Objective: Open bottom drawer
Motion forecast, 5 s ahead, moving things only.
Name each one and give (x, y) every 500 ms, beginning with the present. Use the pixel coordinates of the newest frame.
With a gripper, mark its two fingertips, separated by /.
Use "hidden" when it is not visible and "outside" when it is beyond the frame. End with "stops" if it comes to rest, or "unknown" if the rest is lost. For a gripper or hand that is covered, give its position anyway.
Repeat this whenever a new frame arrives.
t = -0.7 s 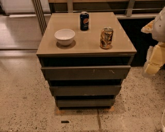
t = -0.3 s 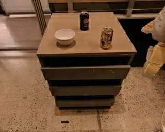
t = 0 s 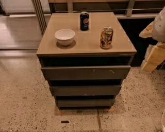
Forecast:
robot gripper with yellow fingers: (139, 36)/(143, 72) (131, 62)/(132, 75) (125, 78)/(125, 82) (120, 88)/(121, 90) (115, 95)/(116, 97) (111, 103)/(112, 105) (108, 107)/(109, 109) (105, 109)/(106, 112) (103, 112)/(104, 114) (97, 115)/(98, 117) (95, 117)/(96, 119)

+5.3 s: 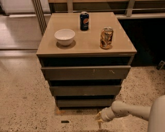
robot gripper with yellow fingers: (95, 118)/(96, 120) (97, 117)/(98, 119) (99, 114)/(99, 115) (100, 103)/(101, 119) (101, 98)/(102, 119) (101, 96)/(101, 118) (100, 96)/(100, 116) (100, 95)/(99, 115) (100, 96)/(99, 115) (99, 96)/(100, 115) (99, 97)/(100, 117)

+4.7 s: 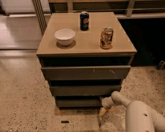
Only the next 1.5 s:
gray drawer: (85, 102) (85, 103) (85, 105) (85, 106)
robot gripper with yellow fingers: (99, 96)/(100, 116) (99, 98)/(100, 118) (100, 101)/(101, 121) (101, 103)/(102, 123)

